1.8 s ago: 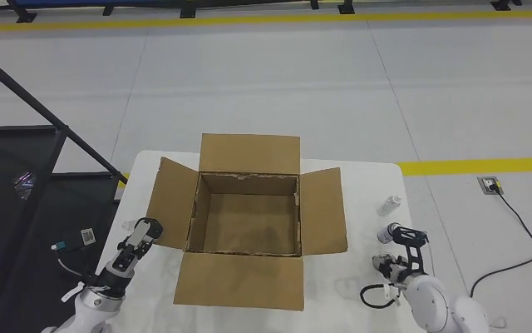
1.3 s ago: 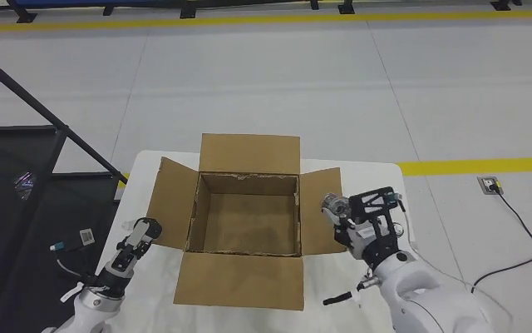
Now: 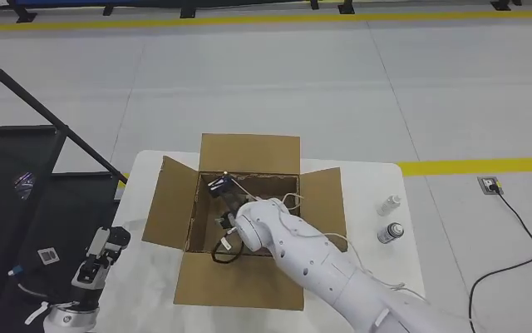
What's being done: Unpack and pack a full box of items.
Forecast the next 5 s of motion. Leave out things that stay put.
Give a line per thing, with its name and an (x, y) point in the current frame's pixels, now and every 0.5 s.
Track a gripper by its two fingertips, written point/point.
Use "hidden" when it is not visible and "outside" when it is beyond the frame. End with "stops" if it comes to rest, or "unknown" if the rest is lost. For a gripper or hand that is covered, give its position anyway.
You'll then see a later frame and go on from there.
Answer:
grey spray can: (390, 233) (390, 233) (390, 233) (390, 233) (391, 228) (314, 208) (275, 208) stops
robot's right gripper: (214, 224)/(253, 201) (228, 221)/(284, 188) (382, 210)/(440, 223) (375, 221)/(420, 235) (388, 223)/(404, 228) (323, 194)/(338, 189) (264, 201)/(275, 195) (255, 209)/(285, 194) (261, 191)/(312, 170) (374, 170)/(428, 179) (375, 193)/(420, 204)

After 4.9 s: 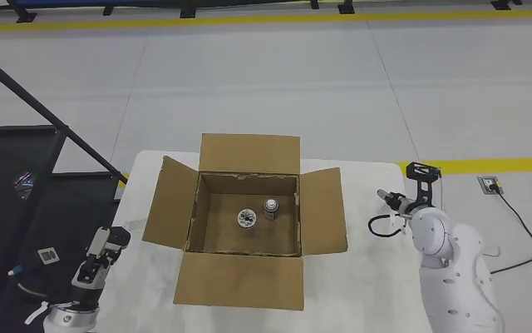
clear bottle with white cap: (388, 206) (390, 205) (365, 182) (306, 195) (273, 204) hidden (279, 223) (270, 229) (263, 233) stops
robot's left gripper: (120, 229)/(102, 230) (120, 229)/(102, 230) (120, 229)/(102, 230) (120, 229)/(102, 230) (120, 229)/(102, 230) (120, 229)/(102, 230) (120, 229)/(102, 230) (120, 229)/(102, 230) (120, 229)/(102, 230) (116, 228)/(105, 227) (162, 223)/(163, 226)
robot's right gripper: (377, 191)/(423, 203) (384, 195)/(405, 201) (365, 174)/(374, 174) (298, 190)/(309, 185) (258, 211)/(267, 203) (326, 200)/(338, 197) (286, 210)/(296, 204) (257, 220)/(265, 215) (253, 230)/(275, 215) (238, 225)/(279, 201) (301, 194)/(345, 180)

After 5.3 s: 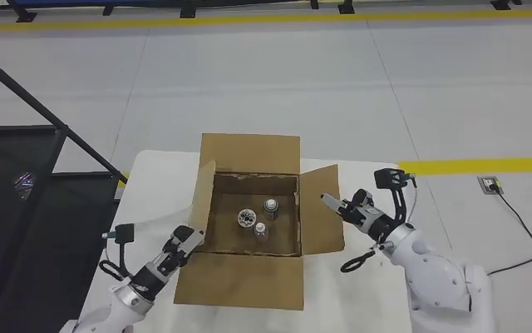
robot's left gripper: (189, 230)/(201, 233) (205, 236)/(224, 237) (202, 234)/(218, 230) (163, 255)/(167, 255) (194, 300)/(194, 305) (194, 273)/(182, 285) (197, 247)/(189, 250) (202, 240)/(201, 239) (214, 231)/(227, 230) (219, 225)/(234, 221) (160, 231)/(154, 219)
robot's right gripper: (321, 197)/(357, 197) (279, 226)/(298, 213) (249, 231)/(273, 222) (249, 224)/(271, 206) (270, 178)/(298, 171) (290, 145)/(318, 151) (285, 148)/(302, 159) (298, 143)/(296, 153) (299, 170)/(293, 176) (276, 187)/(286, 203) (272, 193)/(283, 206)

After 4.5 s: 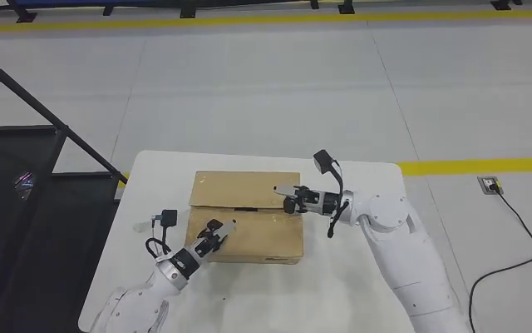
strip of clear tape: (165, 221) (165, 221) (165, 221) (155, 215) (142, 205) (140, 190) (187, 184) (223, 190) (231, 196) stops
robot's left gripper: (219, 225)/(234, 221) (160, 231)/(154, 219) (166, 233)/(143, 212) (180, 225)/(159, 201) (157, 202)/(127, 189) (154, 191)/(136, 183) (181, 187)/(180, 180) (214, 186)/(224, 180) (160, 180)/(142, 178) (132, 211)/(107, 209) (132, 210)/(107, 208)
robot's right gripper: (276, 187)/(286, 203) (272, 193)/(283, 206) (265, 194)/(279, 206) (276, 196)/(287, 208) (278, 195)/(288, 206) (290, 189)/(294, 198) (313, 190)/(309, 198) (326, 191)/(318, 199) (303, 183)/(302, 187) (278, 178)/(287, 190) (276, 172)/(289, 193)

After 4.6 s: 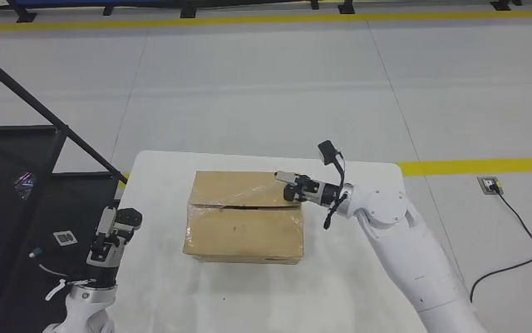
strip of clear tape: (234, 197) (234, 197) (234, 197) (234, 197) (234, 199) (234, 198) (234, 200) (233, 206) (235, 211) stops
robot's left gripper: (132, 210)/(108, 209) (132, 209)/(108, 208) (130, 209)/(105, 207) (129, 210)/(104, 207) (131, 208)/(105, 206) (131, 210)/(103, 210) (137, 207)/(110, 207) (179, 202)/(163, 202) (201, 203)/(194, 198) (204, 205)/(199, 198) (205, 205)/(200, 198)
robot's right gripper: (277, 174)/(287, 190) (276, 171)/(289, 192) (268, 168)/(280, 191) (272, 152)/(279, 177) (265, 166)/(277, 189) (270, 179)/(270, 179) (269, 182)/(269, 182) (270, 195)/(270, 195) (274, 202)/(274, 202) (273, 202)/(278, 202) (297, 193)/(305, 191)

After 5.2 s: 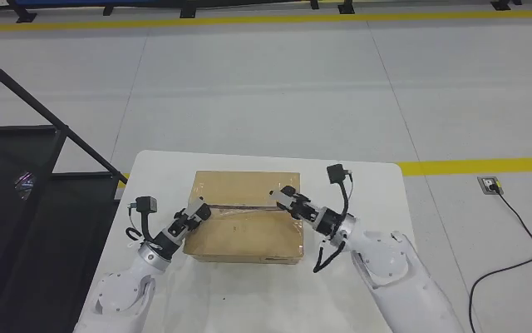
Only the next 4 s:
robot's left gripper: (205, 205)/(200, 198) (205, 206)/(199, 199) (205, 206)/(199, 200) (205, 207)/(199, 200) (185, 208)/(176, 200) (183, 216)/(174, 206) (190, 218)/(180, 211) stops
robot's right gripper: (273, 194)/(282, 194) (236, 200)/(237, 200) (240, 203)/(241, 203) (262, 200)/(262, 200) (280, 202)/(280, 202) (270, 199)/(270, 199) (252, 200)/(252, 200) (225, 204)/(225, 204) (205, 213)/(205, 213)

